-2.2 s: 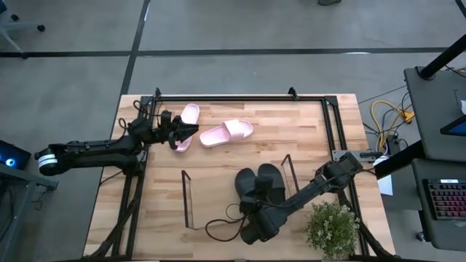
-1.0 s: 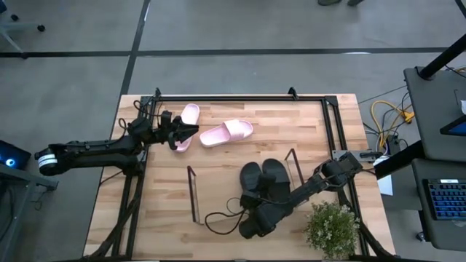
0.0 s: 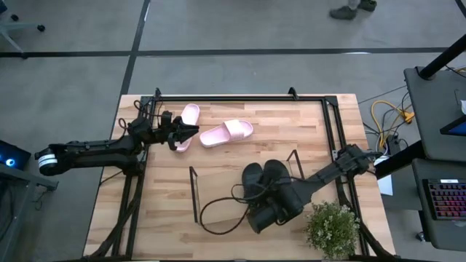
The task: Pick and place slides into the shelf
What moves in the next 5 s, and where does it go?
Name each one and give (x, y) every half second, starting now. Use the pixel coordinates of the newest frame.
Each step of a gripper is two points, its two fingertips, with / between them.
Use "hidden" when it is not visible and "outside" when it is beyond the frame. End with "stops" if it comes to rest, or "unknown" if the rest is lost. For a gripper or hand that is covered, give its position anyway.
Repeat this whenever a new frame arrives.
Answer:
robot's left gripper: (199, 127)/(198, 129) (199, 127)/(198, 129) (199, 127)/(198, 129) (199, 127)/(198, 129) (199, 127)/(198, 129) (199, 127)/(198, 129) (196, 125)/(194, 128) (189, 123)/(188, 126) (189, 118)/(188, 122) (198, 108)/(197, 111) (223, 105)/(223, 112)
robot's right gripper: (252, 192)/(255, 183) (240, 185)/(240, 184) (237, 187)/(237, 187) (237, 190)/(237, 190) (246, 188)/(246, 188) (236, 187)/(236, 187) (216, 170)/(216, 170) (255, 152)/(255, 151) (266, 134)/(266, 134) (289, 130)/(288, 126) (289, 131)/(288, 119)

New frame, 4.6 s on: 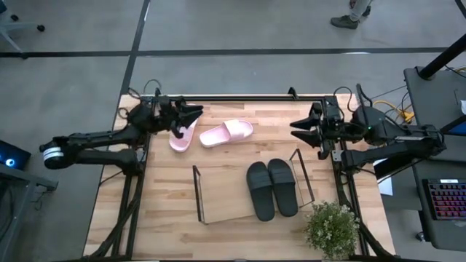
robot's left gripper: (202, 107)/(202, 111) (225, 103)/(226, 108) (230, 110)/(233, 107) (218, 119)/(223, 117) (225, 126)/(230, 123) (225, 131)/(230, 128) (228, 128)/(233, 124) (234, 128)/(239, 124) (235, 127)/(239, 125) (239, 127)/(239, 127) (244, 124)/(244, 124)

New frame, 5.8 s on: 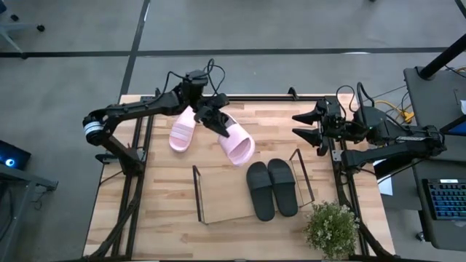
pink slide sandal: (234, 138) (238, 136) (237, 121) (219, 85) (222, 117) (227, 150) (227, 173) (229, 188) (233, 194) stops
robot's left gripper: (227, 135)/(227, 135) (231, 142)/(231, 142) (231, 118)/(231, 118) (209, 88)/(209, 88) (219, 125)/(219, 125) (226, 157)/(226, 157) (227, 175)/(227, 175) (226, 189)/(226, 189) (232, 197)/(232, 197) (233, 199)/(233, 199) (235, 201)/(235, 201)

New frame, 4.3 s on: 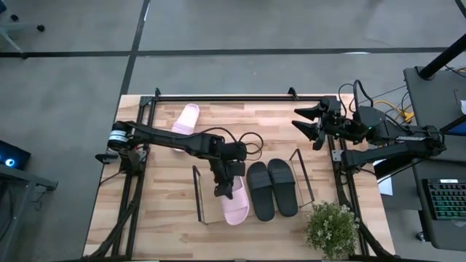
pink slide sandal: (234, 195) (235, 196) (236, 197) (237, 199) (239, 201) (240, 202) (238, 202) (238, 200) (240, 197) stops
robot's left gripper: (232, 198)/(232, 198) (233, 200)/(233, 200) (235, 201)/(235, 201) (238, 201)/(238, 201) (238, 205)/(238, 205) (242, 203)/(242, 203) (241, 204)/(241, 204) (239, 201)/(239, 201) (240, 198)/(240, 198) (243, 196)/(243, 199) (244, 192)/(244, 199)

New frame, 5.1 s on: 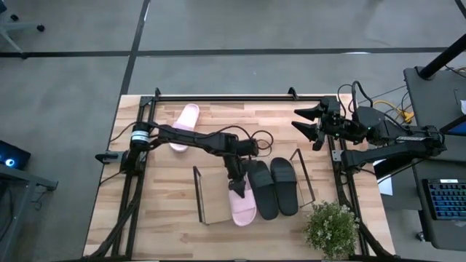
pink slide sandal: (184, 128) (184, 128) (184, 128) (184, 128) (184, 128) (184, 128) (184, 128) (184, 128) (183, 129) (181, 125) (191, 112)
robot's left gripper: (244, 190)/(244, 197) (244, 176)/(245, 183) (232, 158)/(232, 168) (199, 132)/(201, 143) (187, 118)/(191, 128) (181, 123)/(184, 131) (182, 121)/(184, 130) (185, 122)/(185, 130) (184, 129)/(184, 135) (181, 132)/(181, 132) (187, 119)/(187, 119)
robot's right gripper: (292, 122)/(294, 111) (292, 122)/(294, 112) (291, 122)/(293, 112) (291, 122)/(293, 113) (289, 124)/(291, 114) (283, 126)/(285, 117) stops

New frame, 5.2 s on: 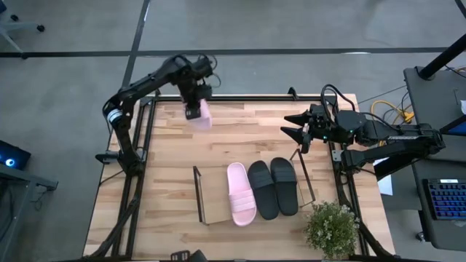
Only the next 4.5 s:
pink slide sandal: (197, 106) (217, 121) (221, 147) (219, 168) (216, 181) (216, 190) (216, 195) (216, 197) (217, 200) (220, 200)
robot's left gripper: (196, 112)/(196, 112) (214, 124)/(214, 124) (223, 151)/(223, 151) (216, 170)/(216, 170) (216, 190)/(216, 190) (216, 199)/(216, 199) (219, 202)/(219, 202) (217, 203)/(217, 203) (218, 205)/(218, 205) (223, 207)/(223, 207)
robot's right gripper: (281, 127)/(283, 118) (281, 127)/(283, 118) (281, 127)/(283, 118) (281, 127)/(283, 118) (281, 128)/(283, 118) (281, 128)/(283, 119) (282, 128)/(285, 118) (289, 124)/(291, 115) stops

